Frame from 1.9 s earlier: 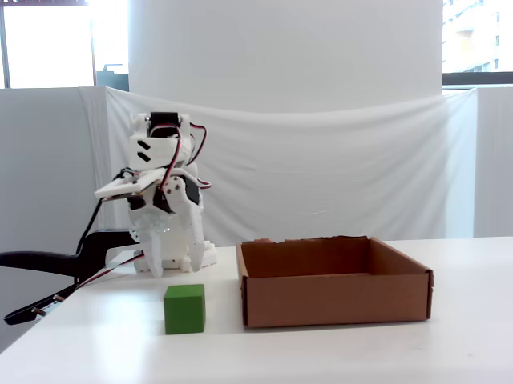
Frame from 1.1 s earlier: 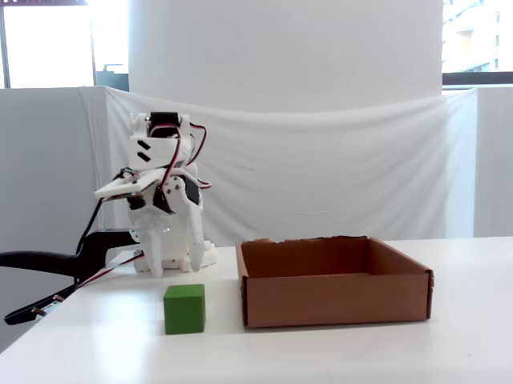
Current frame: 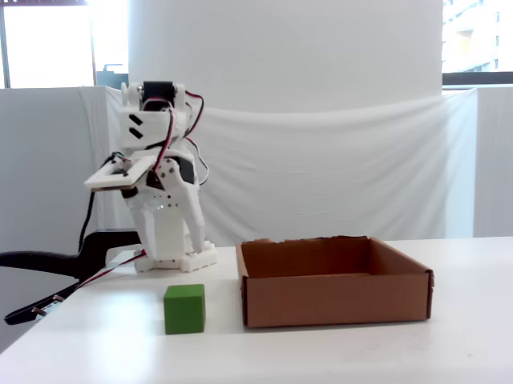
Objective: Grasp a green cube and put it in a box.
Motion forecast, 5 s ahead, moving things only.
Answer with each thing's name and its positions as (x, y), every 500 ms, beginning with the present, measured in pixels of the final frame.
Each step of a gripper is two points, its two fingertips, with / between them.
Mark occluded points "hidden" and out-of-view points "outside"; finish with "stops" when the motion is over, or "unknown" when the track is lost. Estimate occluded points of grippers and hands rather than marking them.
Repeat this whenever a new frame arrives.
green cube: (184, 309) (184, 309) (184, 309) (184, 309) (184, 309) (184, 309) (198, 258) (211, 207) (289, 230) (301, 275) (300, 276)
gripper: (156, 288)/(177, 287) (146, 280)/(180, 278) (141, 313)/(178, 311) (162, 327)/(200, 325) (170, 347)/(199, 344) (172, 350)/(185, 349) (171, 332)/(182, 331) (200, 246)/(210, 246) (273, 265)/(283, 264) (286, 300)/(303, 298) (247, 261)/(273, 257)

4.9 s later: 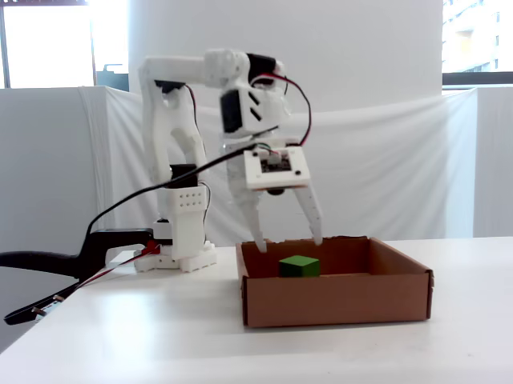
gripper: (269, 282)/(295, 279) (131, 244)/(154, 242) (131, 286)/(149, 285) (134, 310)/(151, 310) (138, 310)/(151, 310) stops

